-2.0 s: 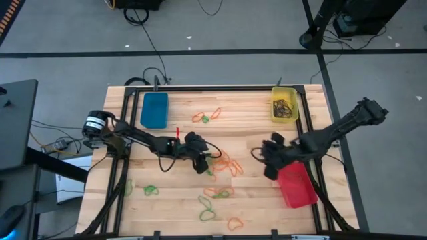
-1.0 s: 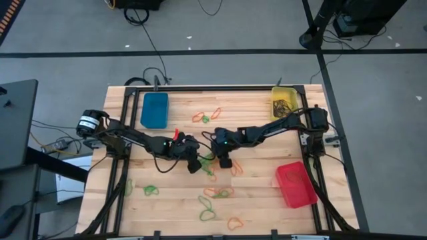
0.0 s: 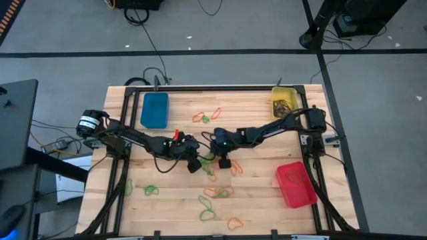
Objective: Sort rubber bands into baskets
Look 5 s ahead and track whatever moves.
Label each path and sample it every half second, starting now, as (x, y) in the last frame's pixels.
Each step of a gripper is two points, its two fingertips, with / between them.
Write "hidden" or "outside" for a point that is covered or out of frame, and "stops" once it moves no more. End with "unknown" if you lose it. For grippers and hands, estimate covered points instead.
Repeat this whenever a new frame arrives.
green rubber band: (211, 158) hidden hidden hidden hidden hidden (297, 173) stops
robot's left gripper: (197, 148)/(199, 153) (196, 149)/(199, 153) (197, 148)/(200, 152) (197, 148)/(200, 152) (198, 148)/(200, 152) (201, 149)/(203, 153) (190, 149)/(192, 154) (191, 140)/(193, 145) (204, 121)/(206, 125) (208, 117)/(208, 122) (208, 119)/(208, 119)
robot's right gripper: (211, 153)/(210, 153) (239, 151)/(239, 151) (289, 165)/(289, 165) (307, 172)/(307, 170) (290, 173)/(290, 164) (245, 151)/(245, 142) (213, 123)/(213, 115) (214, 118)/(212, 111) (227, 118)/(225, 113) (227, 108)/(226, 102) (230, 109)/(230, 104)

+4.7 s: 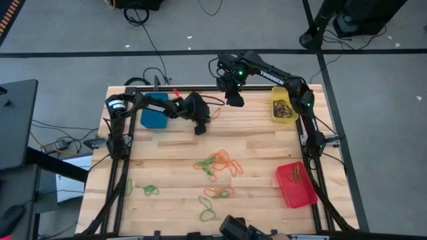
green rubber band: hidden hidden hidden hidden hidden (220, 117) (245, 123) hidden hidden hidden hidden
robot's left gripper: (209, 118)/(210, 122) (209, 116)/(209, 116) (211, 114)/(211, 114) (212, 112)/(212, 112) (213, 115)/(213, 115) (213, 114)/(213, 115) (223, 118)/(224, 121) (228, 133)/(228, 137) (227, 147)/(227, 150) (218, 155)/(218, 157) (203, 172)/(203, 174)
robot's right gripper: (227, 105)/(226, 100) (231, 118)/(231, 113) (213, 122)/(213, 118) (211, 119)/(211, 115) (212, 118)/(212, 117) (224, 115)/(224, 114) (247, 122)/(247, 122) (282, 140)/(282, 140) (296, 164)/(296, 164) (294, 180)/(294, 180) (295, 183)/(295, 180)

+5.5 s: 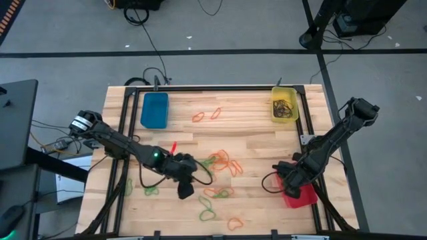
red plastic basket: (296, 185) (282, 186) stops
green rubber band: (129, 188) (129, 188) hidden hidden hidden hidden (183, 179) (199, 179) (216, 174) (225, 167) (236, 165)
robot's left gripper: (192, 180)/(192, 181) (164, 182)/(165, 183) (143, 176)/(147, 180) (127, 182)/(133, 186) (125, 187)/(130, 192) (135, 196)/(135, 196) (170, 190)/(170, 190) (203, 181)/(203, 181) (219, 170)/(219, 171) (224, 171)/(224, 171) (224, 173)/(225, 173)
robot's right gripper: (291, 182)/(292, 178) (267, 183)/(268, 179) (263, 176)/(263, 172) (262, 179)/(262, 175) (262, 180)/(262, 175) (263, 181)/(262, 177) (251, 164)/(252, 160) (228, 188)/(227, 183) (222, 177)/(223, 172) stops

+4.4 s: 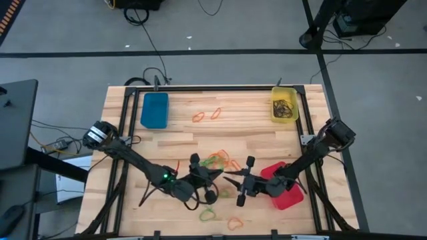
green rubber band: (223, 167) (234, 166) (244, 164) hidden hidden hidden hidden hidden hidden hidden hidden
robot's left gripper: (223, 170)/(223, 170) (224, 173)/(225, 173) (221, 172)/(222, 175) (211, 187)/(212, 191) (209, 194)/(210, 197) (201, 191)/(202, 194) (196, 191)/(197, 195) (174, 192)/(176, 195) (169, 180)/(171, 183) (169, 179)/(172, 183) (161, 179)/(167, 185)
robot's right gripper: (223, 176)/(224, 172) (222, 177)/(223, 173) (238, 166)/(238, 166) (268, 175)/(268, 175) (286, 184)/(286, 183) (282, 184)/(283, 177) (254, 186)/(254, 178) (258, 183)/(258, 176) (265, 182)/(265, 175) (260, 178)/(261, 171) (260, 178)/(261, 171)

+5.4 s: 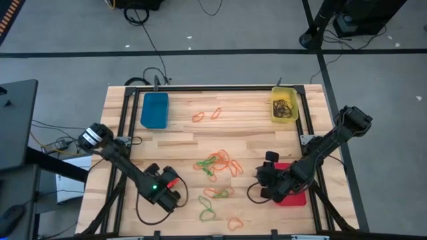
green rubber band: hidden (202, 194) (212, 197) (213, 193) (213, 188) (213, 179) (212, 170) (212, 164) hidden hidden hidden
robot's left gripper: (169, 181)/(169, 181) (199, 191)/(199, 192) (209, 196)/(209, 197) (210, 194)/(210, 195) (214, 187)/(214, 188) (214, 188)/(214, 189) (196, 175)/(196, 176) (173, 170)/(174, 172) (166, 177)/(168, 179) (178, 180)/(179, 182) (184, 177)/(185, 179)
robot's right gripper: (255, 176)/(256, 168) (227, 180)/(228, 172) (218, 197)/(215, 189) (214, 196)/(211, 186) (213, 191)/(212, 183) (212, 185)/(212, 185) (212, 168)/(212, 168) (223, 177)/(223, 177) (268, 187)/(268, 187) (284, 182)/(284, 180) (288, 186)/(288, 185)

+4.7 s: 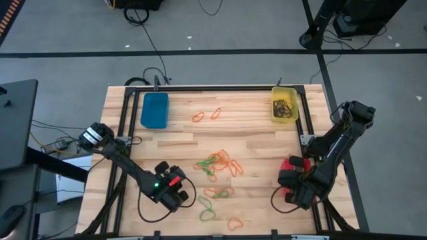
robot's left gripper: (180, 177)/(182, 179) (191, 181)/(192, 182) (184, 176)/(185, 177) (172, 174)/(176, 180) (173, 177)/(173, 177) (178, 171)/(178, 171) (192, 161)/(193, 161) (215, 167)/(215, 168) (233, 174)/(233, 175) (237, 168)/(237, 168) (238, 165)/(238, 165)
robot's right gripper: (284, 181)/(285, 179) (297, 187)/(297, 187) (288, 178)/(291, 171) (271, 174)/(273, 167) (266, 166)/(269, 158) (263, 160)/(266, 154) (252, 162)/(255, 155) (242, 169)/(244, 162) (236, 170)/(237, 162) (236, 174)/(235, 166) (234, 167)/(234, 166)

